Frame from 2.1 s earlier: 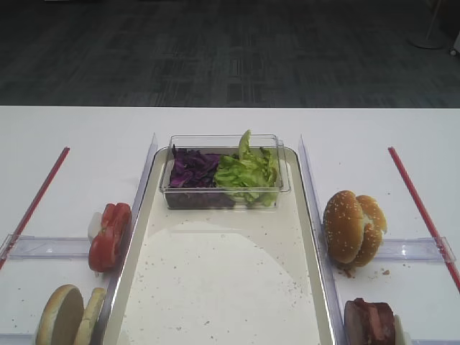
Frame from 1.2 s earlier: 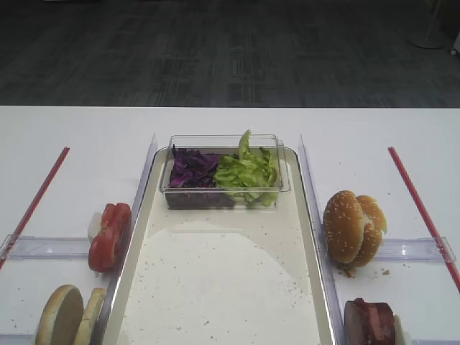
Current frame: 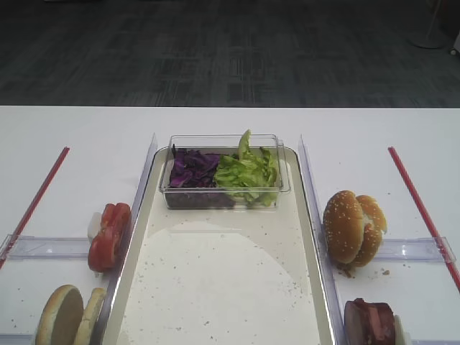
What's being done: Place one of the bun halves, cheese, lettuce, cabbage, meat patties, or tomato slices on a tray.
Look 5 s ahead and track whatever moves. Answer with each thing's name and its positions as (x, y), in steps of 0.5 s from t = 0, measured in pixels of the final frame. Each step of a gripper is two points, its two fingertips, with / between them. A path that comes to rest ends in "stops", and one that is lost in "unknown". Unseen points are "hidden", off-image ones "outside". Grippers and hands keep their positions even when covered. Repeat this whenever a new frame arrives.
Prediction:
robot's left gripper: outside outside outside/(16, 295) (21, 290)/(80, 292) (59, 321)/(117, 332) (77, 323)/(134, 335) (81, 327)/(135, 341) (86, 325)/(123, 336) (97, 327)/(107, 330) (97, 328)/(103, 329) (105, 303)/(111, 305)

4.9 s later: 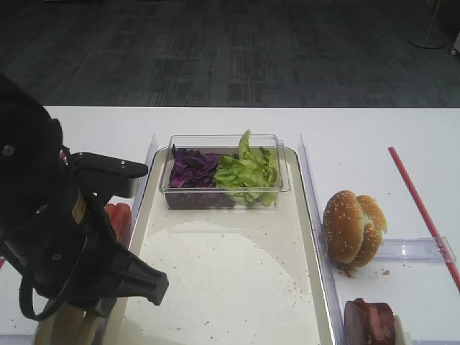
plain bun half: (90, 317) (96, 299) (100, 264) (117, 241) (172, 232) (215, 222) (216, 227) (216, 245) (215, 263) (215, 280) (216, 289)
robot's left gripper: (105, 309)/(111, 310) (105, 281)/(111, 283) (115, 248)/(121, 249) (121, 223)/(126, 224) (172, 221)/(177, 221) (231, 208)/(236, 208) (223, 227)/(227, 227) (220, 247)/(224, 246) (215, 261)/(219, 260) (193, 269)/(225, 264) (188, 271)/(224, 266)

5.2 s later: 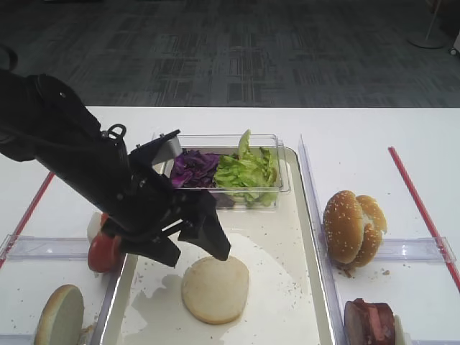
robot's left gripper: (188, 264)/(225, 259) (190, 208)/(228, 200) (135, 213)/(177, 214) (88, 217)/(130, 228) (1, 204)/(47, 206) outside outside outside outside stops

